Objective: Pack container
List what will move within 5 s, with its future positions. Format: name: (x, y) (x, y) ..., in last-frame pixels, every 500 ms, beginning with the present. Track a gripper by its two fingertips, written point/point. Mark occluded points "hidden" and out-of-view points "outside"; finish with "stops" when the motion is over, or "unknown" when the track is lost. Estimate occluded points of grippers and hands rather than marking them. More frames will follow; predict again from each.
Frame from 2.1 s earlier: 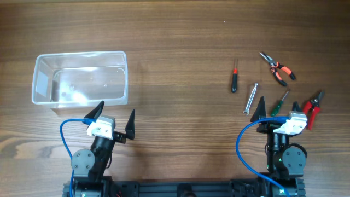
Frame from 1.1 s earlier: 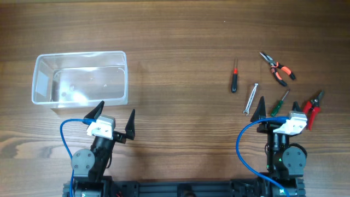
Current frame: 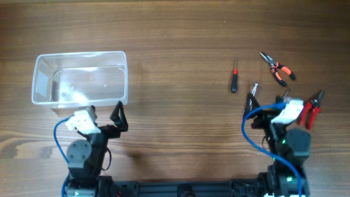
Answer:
clear plastic container: (80, 79) (80, 79) (80, 79) (80, 79) (80, 79) (80, 79) (87, 77) (99, 73) (111, 70) (133, 73) (156, 76)
robot's left gripper: (94, 106)/(120, 102) (81, 87)/(110, 75) (81, 86)/(110, 74) (30, 78)/(57, 58) (3, 67)/(30, 57) (23, 75)/(49, 72) (43, 80)/(51, 79) (49, 82)/(51, 82) (70, 73)/(71, 73) (118, 78)/(118, 78) (133, 72)/(133, 72)
robot's right gripper: (250, 92)/(276, 95) (249, 75)/(277, 80) (251, 77)/(279, 83) (251, 84)/(281, 88) (251, 86)/(281, 89) (251, 86)/(281, 89) (251, 89)/(280, 93) (251, 89)/(281, 92) (253, 89)/(283, 92) (257, 86)/(288, 90) (259, 90)/(291, 94)

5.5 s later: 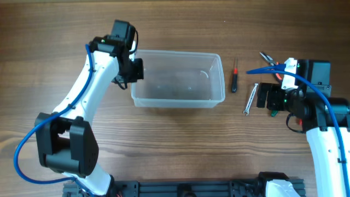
clear plastic container: (178, 79) (178, 84) (178, 88) stops
black and red screwdriver: (235, 77) (235, 77) (235, 77) (235, 77) (235, 77) (235, 77) (235, 77) (235, 77) (235, 77) (238, 77) (242, 69)
robot's left gripper: (135, 78)/(135, 78) (135, 88)/(135, 88) (130, 90)/(140, 89) (118, 64)/(145, 64) (64, 76)/(94, 66) (66, 77)/(95, 67) stops
robot's right gripper: (259, 92)/(290, 94) (259, 93)/(290, 96) (259, 93)/(290, 96) (260, 96)/(291, 101) (245, 54)/(274, 59) (223, 64)/(248, 69) (224, 64)/(249, 69) (228, 71)/(252, 77) (227, 79)/(250, 83) (237, 84)/(243, 84) (238, 84)/(242, 84)

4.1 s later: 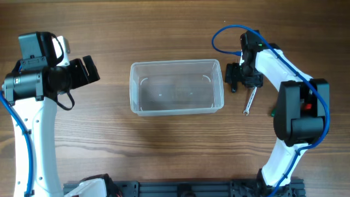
black and red screwdriver: (235, 77) (239, 77) (243, 63) (228, 54) (179, 82) (177, 91) stops
robot's right gripper: (229, 81)/(250, 84) (238, 84)/(243, 84) (238, 84)/(242, 84) (228, 48)/(232, 46) (183, 87)/(184, 83) (183, 99)/(187, 88) (223, 40)/(259, 34) (246, 74)/(269, 89) (237, 83)/(259, 94) (239, 89)/(261, 98) (247, 93)/(254, 95)

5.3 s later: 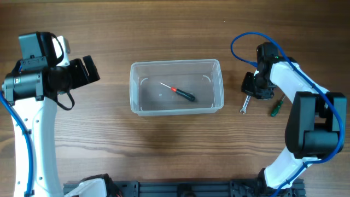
silver wrench: (248, 98) (235, 98) (214, 95) (193, 91) (187, 89) stops
robot's left gripper: (66, 79)/(96, 69) (27, 84)/(53, 65) (45, 69)/(74, 57) (52, 67)/(81, 57) (52, 67)/(81, 57) (52, 68)/(81, 58) (54, 72)/(83, 61) (55, 74)/(83, 63) stops
robot's right gripper: (249, 94)/(250, 94) (241, 47)/(242, 47) (178, 78)/(178, 77) (177, 97)/(180, 85) (245, 37)/(280, 42) (279, 76)/(297, 98) (266, 92)/(287, 108) (263, 96)/(282, 111) (271, 102)/(274, 104) (270, 102)/(272, 104) (228, 61)/(230, 59)

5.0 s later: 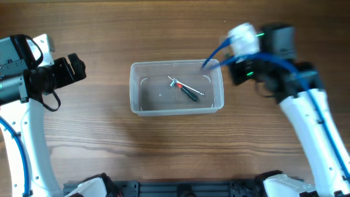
orange and black pliers: hidden (278, 68) (278, 68) (278, 68) (278, 68) (276, 69) (239, 65) (179, 57) (172, 93) stops
robot's right gripper: (221, 64)/(224, 62) (195, 93)/(196, 91) (193, 69)/(208, 51) (255, 73)/(276, 66) (262, 74)/(282, 69) (264, 78)/(275, 76) (268, 78)/(270, 77) (186, 70)/(187, 68) (175, 105)/(181, 88) (286, 53)/(309, 76) (299, 95)/(314, 118)

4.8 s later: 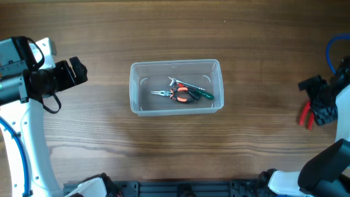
silver wrench: (188, 85) (188, 85) (188, 85) (188, 85) (188, 85) hidden (187, 78) stops
green screwdriver: (201, 92) (201, 92) (201, 92) (201, 92) (201, 92) (201, 91) (202, 85) stops
red-handled snips: (312, 109) (312, 109) (309, 108) (303, 102) (230, 87) (176, 93) (177, 90) stops
robot's left gripper: (58, 80)/(86, 69) (58, 80)/(86, 70) (58, 80)/(86, 70) (58, 80)/(86, 70) (58, 80)/(86, 70) (58, 80)/(86, 70) (52, 67)/(82, 58) (83, 42)/(115, 44) (83, 87)/(114, 88) (82, 92)/(113, 93) (82, 93)/(113, 93)
robot's right gripper: (302, 91)/(315, 117) (294, 96)/(310, 117) (296, 102)/(306, 112) (300, 106)/(302, 108) (232, 65)/(234, 64) (183, 102)/(183, 99) (217, 23)/(249, 8) (297, 13)/(336, 15) (274, 85)/(308, 88) (268, 88)/(300, 91) (264, 112)/(301, 109)

